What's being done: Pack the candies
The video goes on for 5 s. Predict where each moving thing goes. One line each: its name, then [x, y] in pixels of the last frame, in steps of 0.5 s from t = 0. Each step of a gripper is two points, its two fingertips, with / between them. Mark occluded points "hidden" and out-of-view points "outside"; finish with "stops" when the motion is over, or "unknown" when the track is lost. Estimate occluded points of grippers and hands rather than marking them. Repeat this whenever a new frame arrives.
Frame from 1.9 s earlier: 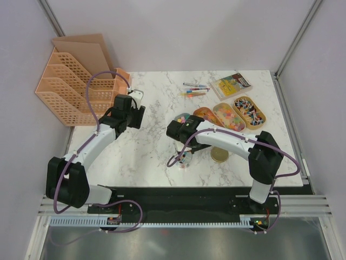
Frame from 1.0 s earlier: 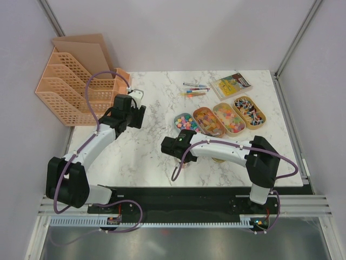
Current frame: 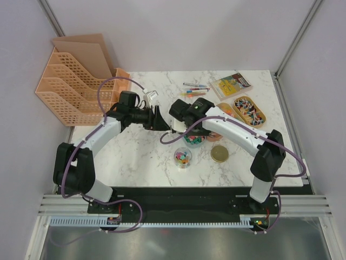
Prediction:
robot's left gripper: [165, 128]/[170, 129] [167, 127]/[172, 127] [173, 127]/[173, 127] stops
robot's right gripper: [210, 130]/[210, 130] [199, 128]/[199, 128] [199, 127]/[199, 127] [206, 132]/[207, 124] [209, 136]/[210, 127] [206, 136]/[207, 131] [205, 132]/[206, 131] [207, 133]/[208, 132] [209, 133]/[211, 123] [208, 132]/[210, 123] [207, 132]/[207, 125]

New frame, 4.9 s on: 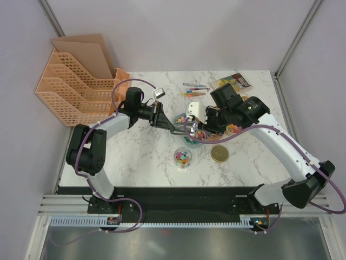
metal scoop: [185, 129] [185, 128] [190, 129] [227, 133] [226, 131] [220, 132] [217, 125] [220, 122] [218, 127] [215, 126] [209, 123]
robot's left gripper: [174, 129]/[174, 129] [174, 129]/[174, 129] [169, 119]/[171, 120] [157, 126]/[160, 127] [158, 128]/[162, 129] [164, 132]/[167, 133] [167, 133]/[169, 134] stops
robot's right gripper: [208, 132]/[208, 124] [206, 130]/[206, 129] [211, 131]/[211, 130] [239, 139]/[240, 138] [237, 135]/[238, 135] [232, 134]/[233, 134] [226, 128]/[227, 127] [233, 126]/[234, 125] [232, 130]/[233, 129] [231, 131]/[232, 130] [225, 129]/[226, 128]

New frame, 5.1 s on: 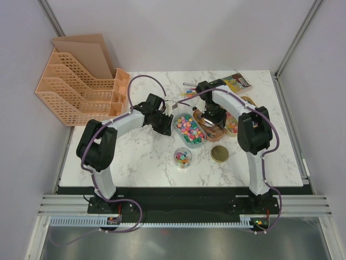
blue-grey tray of colourful candies: [190, 130] [190, 130] [188, 131] [187, 132] [187, 132] [184, 133] stops
orange tray of wrapped candies: [209, 124] [209, 124] [207, 124] [206, 125] [206, 125] [202, 127] [202, 127] stops
metal scoop: [208, 123] [208, 123] [206, 123] [204, 124] [203, 124] [199, 126] [198, 125] [199, 123] [199, 120] [199, 130] [194, 147]
robot's left gripper: [168, 133]/[171, 134] [168, 133]/[171, 134] [168, 133]/[170, 134] [167, 130]/[169, 131] [167, 129]/[170, 131] [166, 128]/[168, 130] [165, 129]/[168, 130] [165, 129]/[167, 131] [165, 127]/[168, 129] [154, 119]/[158, 122] [135, 125]/[148, 131]
robot's right gripper: [223, 128]/[224, 127] [222, 131]/[222, 130] [220, 132]/[221, 131] [217, 134]/[218, 133] [215, 136]/[216, 135] [209, 137]/[210, 136] [209, 138]/[210, 137] [211, 140]/[212, 139] [214, 138]/[215, 138] [230, 138]/[231, 137] [224, 147]/[223, 146]

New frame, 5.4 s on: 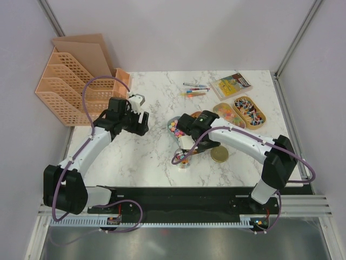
blue-grey tray of colourful candies: [183, 133] [183, 133] [183, 133] [186, 132] [199, 130] [205, 127] stops
orange tray of wrapped candies: [204, 129] [204, 129] [204, 129] [205, 128] [215, 123] [221, 121] stops
beige tray of gummy candies: [229, 119] [229, 119] [229, 119] hidden [232, 118] hidden [240, 114] stops
yellow tray of lollipops: [249, 112] [249, 112] [249, 112] [249, 112] hidden [256, 110] stops
metal scoop: [186, 152] [185, 154] [189, 153] [213, 125] [223, 121] [224, 125] [220, 121] [210, 120] [213, 117] [218, 115] [221, 121]
robot's left gripper: [134, 123]/[148, 129] [137, 126]/[146, 129] [156, 135]/[156, 135] [172, 137]/[172, 137] [188, 136]/[188, 136] [194, 132]/[194, 132] [193, 113]/[193, 113] [202, 117]/[203, 117] [205, 118]/[206, 118] [206, 118]/[207, 118] [186, 125]/[186, 125]
robot's right gripper: [218, 142]/[218, 141] [217, 137]/[217, 136] [221, 135]/[221, 134] [245, 133]/[246, 132] [248, 133]/[249, 132] [249, 138]/[250, 137] [240, 131]/[241, 130] [232, 130]/[233, 129] [230, 121]/[230, 120] [234, 121]/[234, 120] [234, 125]/[235, 124]

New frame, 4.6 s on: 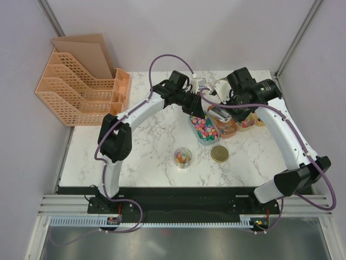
blue-grey tray of colourful candies: [204, 128] [204, 128] [207, 127] [211, 126] [211, 126] [210, 126] [207, 124] [204, 123] [201, 122] stops
orange tray of wrapped candies: [222, 121] [222, 121] [224, 121] [228, 120] stops
yellow tray of lollipops: [257, 110] [257, 110] [260, 109] [263, 106] stops
metal scoop: [220, 114] [221, 124] [223, 133] [224, 137] [222, 133] [218, 130] [214, 126] [210, 126] [206, 125] stops
robot's left gripper: [203, 117]/[205, 118] [185, 131]/[185, 131] [195, 134]/[195, 134] [202, 137]/[204, 138] [185, 137]/[189, 138] [182, 133]/[186, 135] [175, 126]/[179, 127] [174, 127]/[178, 128] [183, 124]/[183, 124] [197, 134]/[197, 134] [189, 128]/[189, 128]
robot's right gripper: [235, 119]/[236, 118] [233, 128]/[234, 127] [234, 137]/[235, 136] [237, 140]/[238, 139] [234, 137]/[235, 137] [228, 134]/[229, 134] [224, 133]/[224, 132] [214, 129]/[215, 129] [212, 131]/[213, 130] [218, 131]/[219, 131] [220, 130]/[221, 130]

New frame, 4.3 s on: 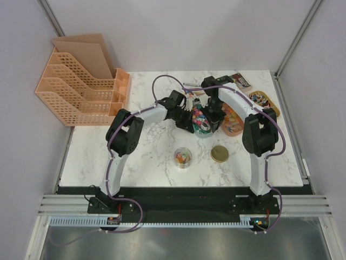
robot's left gripper: [194, 132]/[194, 132] [195, 136]/[195, 136] [182, 96]/[182, 96] [189, 108]/[189, 108] [192, 111]/[192, 111] [193, 112]/[193, 112] [190, 116]/[190, 116] [183, 118]/[183, 118] [177, 117]/[177, 117] [176, 117]/[176, 117] [169, 118]/[169, 118]
robot's right gripper: [214, 131]/[215, 131] [221, 131]/[222, 130] [218, 130]/[219, 129] [219, 130]/[220, 129] [218, 129]/[218, 129] [217, 130]/[218, 130] [217, 132]/[218, 131] [213, 133]/[214, 133] [211, 135]/[211, 134] [208, 133]/[209, 132] [208, 133]/[209, 132]

